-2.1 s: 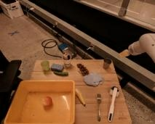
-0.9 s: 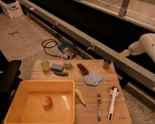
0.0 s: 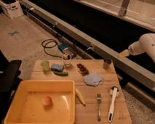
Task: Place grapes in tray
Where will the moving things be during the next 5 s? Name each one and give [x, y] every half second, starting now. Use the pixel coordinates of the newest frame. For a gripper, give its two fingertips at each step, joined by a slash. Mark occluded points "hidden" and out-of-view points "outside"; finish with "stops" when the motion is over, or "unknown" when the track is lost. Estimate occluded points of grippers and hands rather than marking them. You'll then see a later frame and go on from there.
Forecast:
robot's right gripper: [119, 56]/[133, 50] [118, 57]/[132, 49] [106, 58]/[117, 49] [95, 62]/[102, 50] [94, 63]/[100, 51] [90, 65]/[95, 54] [85, 65]/[90, 55] [80, 67]/[83, 56] [80, 67]/[83, 56] [81, 69]/[86, 58] [81, 69]/[87, 60]

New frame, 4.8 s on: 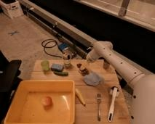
bunch of dark red grapes: [83, 70] [83, 70] [83, 70] [82, 70] [80, 72] [80, 66] [77, 60] [71, 63] [70, 69] [69, 72] [67, 74]
robot's right gripper: [81, 69]/[87, 59] [81, 71]/[86, 62] [79, 75]/[85, 66] [80, 74]/[83, 70] [80, 70]/[81, 69] [80, 65]/[81, 63] [78, 58]/[79, 56] [74, 60]/[74, 58] [72, 70]/[72, 68] [72, 71]/[72, 69] [69, 73]/[68, 70]

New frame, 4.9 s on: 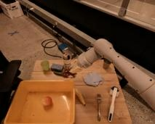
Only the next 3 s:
bunch of dark red grapes: [68, 72] [60, 79] [55, 87] [54, 93] [55, 95] [55, 95] [54, 96]
robot's right gripper: [70, 72]/[70, 70] [62, 77]/[61, 75] [56, 85]/[55, 83] [57, 95]/[55, 89] stops

